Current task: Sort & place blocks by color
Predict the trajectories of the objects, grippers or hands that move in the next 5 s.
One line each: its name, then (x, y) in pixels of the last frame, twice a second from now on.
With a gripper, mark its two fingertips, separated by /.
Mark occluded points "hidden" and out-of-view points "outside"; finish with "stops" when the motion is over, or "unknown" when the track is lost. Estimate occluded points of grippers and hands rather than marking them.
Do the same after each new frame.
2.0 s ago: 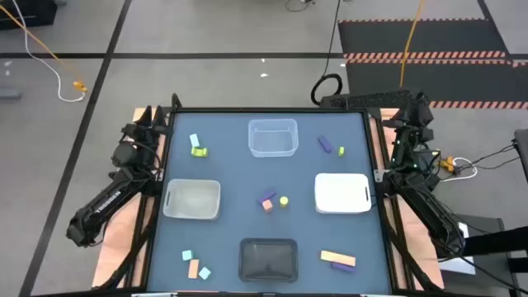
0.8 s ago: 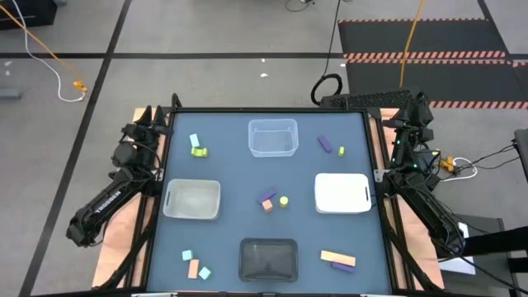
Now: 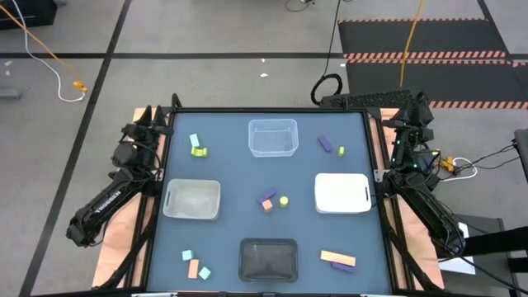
robot's right gripper: (403, 103)/(412, 106) (403, 103)/(412, 106) (403, 103)/(412, 106) (403, 103)/(412, 106) (384, 105)/(392, 105) (369, 110)/(374, 110) (356, 119)/(360, 115) (351, 110)/(356, 105) (334, 107)/(340, 101) (327, 125)/(336, 120) (321, 146)/(330, 142)

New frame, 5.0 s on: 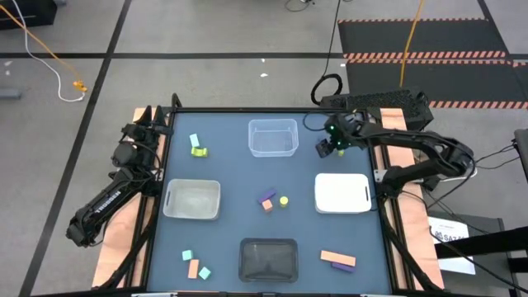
purple rectangular block: (325, 144) (325, 144) (325, 144) (322, 139) (309, 116) (292, 119) (280, 126) (275, 139) (271, 135) stops
robot's left gripper: (151, 106)/(160, 106) (151, 106)/(160, 106) (151, 106)/(160, 106) (151, 106)/(160, 106) (151, 104)/(159, 105) (178, 115)/(183, 118) (192, 132)/(191, 140) (202, 137)/(203, 145) (215, 143)/(218, 151) (208, 143)/(214, 152) (200, 146)/(209, 151)
robot's right gripper: (321, 146)/(330, 142) (319, 146)/(328, 141) (321, 144)/(324, 143) (317, 135)/(321, 133) (303, 112)/(305, 109) (289, 119)/(291, 115) (276, 125)/(278, 121) (272, 133)/(275, 128) stops

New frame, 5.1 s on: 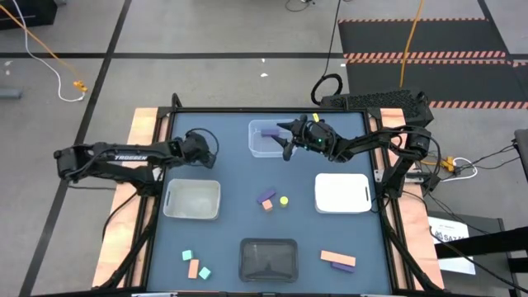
yellow arch block: hidden hidden hidden (232, 137) (234, 147) (236, 175) (220, 198) (202, 206) (207, 209) stops
robot's left gripper: (199, 148)/(208, 152) (203, 150)/(207, 151) (221, 149)/(223, 150) (237, 134)/(238, 137) (232, 139)/(232, 142) (240, 175)/(241, 176) (221, 200)/(222, 201) (201, 206)/(203, 206) (201, 204)/(206, 207) (215, 175)/(217, 180) (215, 152)/(219, 161)
robot's right gripper: (271, 135)/(276, 125) (271, 135)/(276, 125) (271, 135)/(277, 125) (272, 133)/(278, 123) (272, 133)/(277, 124) (271, 136)/(276, 127) (276, 137)/(280, 125) (300, 137)/(307, 127) (309, 142)/(316, 133) (324, 132)/(334, 126) (332, 144)/(344, 142)

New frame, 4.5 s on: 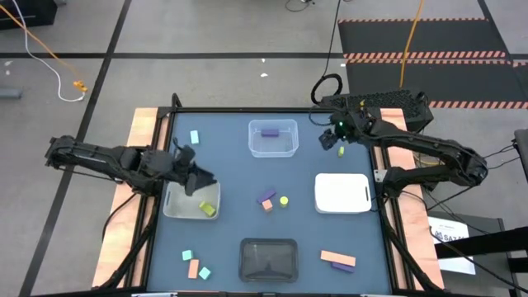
small yellow block: (341, 151) (341, 151) (341, 151) (341, 151) hidden hidden hidden (266, 142) stops
robot's left gripper: (215, 175)/(217, 180) (215, 152)/(219, 161) (215, 151)/(219, 159) (215, 149)/(219, 158) (212, 141)/(218, 149) (227, 139)/(231, 151) (244, 135)/(248, 147) (252, 142)/(256, 154) (254, 144)/(258, 157) (255, 148)/(258, 157) (258, 149)/(260, 161)
robot's right gripper: (324, 132)/(334, 126) (332, 144)/(344, 142) (334, 151)/(344, 149) (338, 152)/(340, 151) (314, 123)/(316, 122) (284, 115)/(284, 114) (271, 134)/(271, 133) (266, 140)/(266, 139) stops

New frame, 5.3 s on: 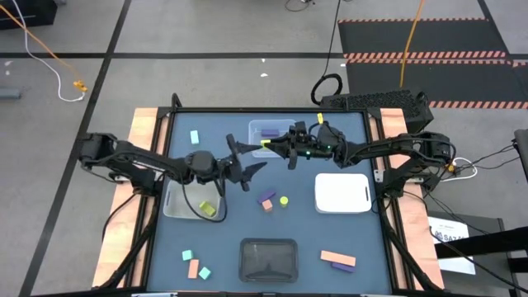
small yellow block: (266, 144) (265, 146) (265, 147) (264, 148) (266, 148) (266, 148) (266, 148) (266, 148) (266, 150) (249, 160) (214, 181)
robot's left gripper: (263, 147)/(267, 162) (262, 136)/(267, 152) (265, 145)/(267, 151) (265, 146)/(266, 149) (265, 145)/(268, 158) (265, 147)/(268, 159) (265, 146)/(268, 158) (265, 146)/(267, 157) (265, 148)/(267, 156) (257, 156)/(259, 163) (212, 179)/(214, 183)
robot's right gripper: (265, 143)/(265, 142) (264, 147)/(264, 145) (265, 147)/(265, 145) (264, 149)/(264, 147) (265, 149)/(265, 148) (265, 148)/(265, 146) (265, 147)/(265, 146) (265, 147)/(265, 145) (265, 146)/(265, 142) (278, 144)/(281, 137) (287, 149)/(290, 142)

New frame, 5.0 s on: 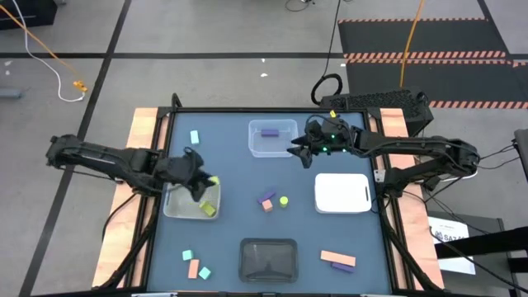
small yellow block: (214, 181) hidden hidden hidden hidden hidden hidden hidden (194, 200) stops
yellow cylinder block: (284, 201) (284, 201) (284, 201) (284, 201) (284, 200) (276, 172) (270, 166) (264, 160) (257, 153) (255, 152) (252, 151)
robot's left gripper: (212, 179)/(214, 183) (192, 192)/(197, 196) (190, 192)/(200, 199) (191, 190)/(201, 198) (192, 190)/(202, 198) (193, 191)/(203, 199) (231, 175)/(233, 189) (241, 145)/(246, 163) (252, 146)/(257, 164) (253, 148)/(256, 161) (254, 151)/(256, 159)
robot's right gripper: (287, 149)/(290, 142) (283, 176)/(283, 166) (281, 200)/(278, 189) (281, 209)/(278, 198) (279, 206)/(277, 201) (273, 176)/(273, 169) (275, 154)/(276, 147) (271, 153)/(271, 146) (256, 156)/(257, 149) (251, 159)/(251, 153) (252, 162)/(253, 148)

